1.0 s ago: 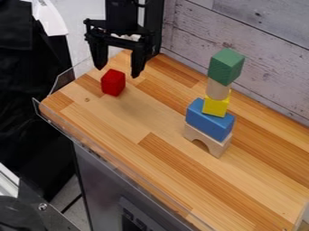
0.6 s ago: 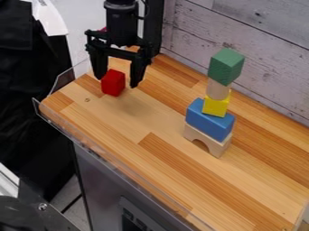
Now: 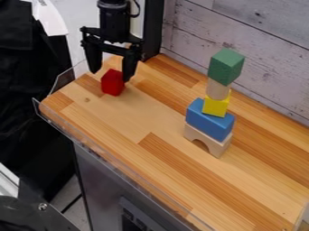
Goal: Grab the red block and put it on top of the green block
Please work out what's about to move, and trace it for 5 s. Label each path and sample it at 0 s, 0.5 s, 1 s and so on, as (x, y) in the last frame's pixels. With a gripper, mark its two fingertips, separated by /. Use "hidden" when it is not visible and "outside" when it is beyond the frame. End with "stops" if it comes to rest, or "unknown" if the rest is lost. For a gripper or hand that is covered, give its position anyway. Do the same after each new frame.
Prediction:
red block: (113, 82) (113, 83) (118, 64) (137, 18) (179, 1) (203, 3) (214, 22) (218, 30) (220, 34) (223, 37) (226, 41)
black robot gripper: (95, 72)/(127, 81) (97, 84)/(126, 91) (104, 70)/(127, 76) (123, 23)/(147, 30) (163, 2)/(188, 10) (183, 7)/(211, 15) (193, 25)/(220, 36) (196, 34)/(222, 47) (197, 36)/(225, 51) (199, 38)/(229, 55) (201, 40)/(233, 60)

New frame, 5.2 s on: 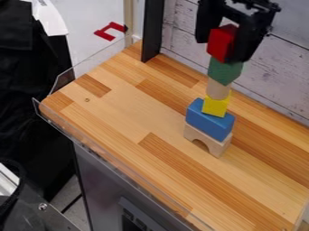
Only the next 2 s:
black robot gripper: (202, 41)/(234, 62) outside outside outside (137, 7)/(169, 21)

